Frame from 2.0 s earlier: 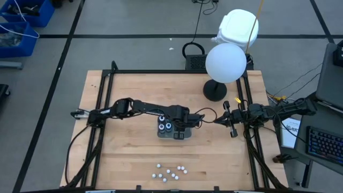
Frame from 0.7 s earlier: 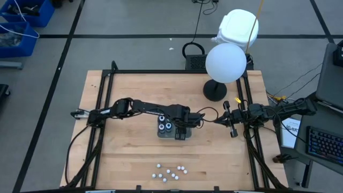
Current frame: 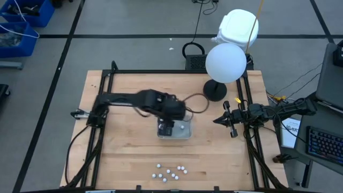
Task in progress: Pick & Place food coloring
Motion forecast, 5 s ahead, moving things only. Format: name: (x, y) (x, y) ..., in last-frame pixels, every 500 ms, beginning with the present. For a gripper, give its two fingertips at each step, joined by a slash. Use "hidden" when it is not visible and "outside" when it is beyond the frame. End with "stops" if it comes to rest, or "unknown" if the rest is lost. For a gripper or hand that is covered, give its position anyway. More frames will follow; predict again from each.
robot's left gripper: (175, 115)/(174, 122) (162, 116)/(162, 117) (149, 120)/(149, 120) (139, 124)/(139, 124) (139, 119)/(139, 119) (140, 118)/(140, 119) (140, 115)/(140, 116) stops
robot's right gripper: (213, 121)/(213, 121) (213, 122)/(213, 122) (213, 121)/(213, 121) (213, 121)/(213, 121) (212, 120)/(212, 120) (210, 116)/(210, 116) (203, 124)/(203, 124) (191, 150)/(191, 150) (183, 161)/(183, 161) (184, 170)/(184, 167) (187, 176)/(185, 169)

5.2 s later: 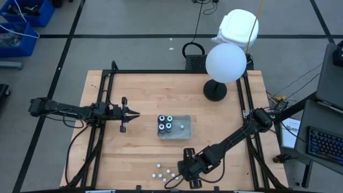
robot's right gripper: (186, 175)/(185, 168) (187, 174)/(187, 168) (186, 174)/(187, 167) (186, 174)/(187, 168) (185, 173)/(186, 167) (185, 172)/(186, 169) (187, 172)/(187, 170) (189, 161)/(189, 159) (197, 145)/(197, 142) (202, 136)/(202, 133) (191, 126)/(191, 124)

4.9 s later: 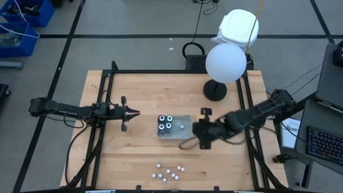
robot's right gripper: (195, 128)/(195, 125) (185, 122)/(185, 120) (183, 122)/(183, 120) (181, 123)/(180, 121) (178, 122)/(178, 120) (178, 125)/(178, 123) (176, 124)/(176, 122) (177, 125)/(176, 120) (180, 130)/(180, 127) (200, 142)/(200, 142) (199, 135)/(199, 135)

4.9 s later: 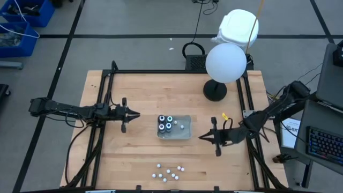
robot's left gripper: (141, 114)/(141, 116) (140, 112)/(140, 114) (140, 111)/(140, 113) (149, 123)/(149, 124) (160, 157)/(160, 157) (162, 169)/(162, 171) (164, 164)/(161, 173) (163, 162)/(159, 171) (161, 160)/(157, 168) (161, 161)/(157, 169) (161, 163)/(157, 171)
robot's right gripper: (199, 137)/(199, 137) (208, 128)/(208, 128) (212, 132)/(212, 132) stops

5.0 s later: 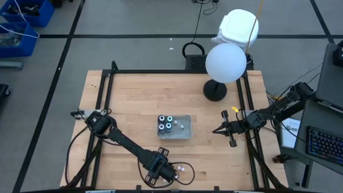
robot's left gripper: (161, 163)/(157, 171) (161, 163)/(157, 171) (161, 164)/(159, 167) (158, 158)/(157, 161) (159, 147)/(158, 150) (164, 121)/(163, 123) (179, 114)/(178, 116) (183, 119)/(182, 122) (183, 125)/(181, 127) (186, 132)/(184, 133) (184, 127)/(183, 129)
robot's right gripper: (212, 132)/(212, 132) (212, 132)/(212, 132) (212, 132)/(212, 132) (212, 132)/(212, 132) (212, 132)/(212, 132) (211, 130)/(211, 130) (210, 125)/(210, 125) stops

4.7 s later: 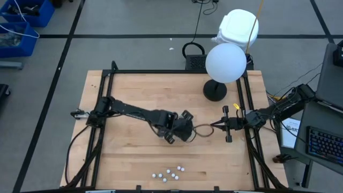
robot's left gripper: (187, 127)/(185, 129) (183, 128)/(181, 130) (182, 129)/(181, 131) (181, 129)/(180, 131) (181, 129)/(179, 131) (181, 129)/(180, 131) (181, 129)/(180, 131) (181, 129)/(180, 132) (181, 128)/(180, 133) (183, 126)/(181, 131) (173, 117)/(171, 123)

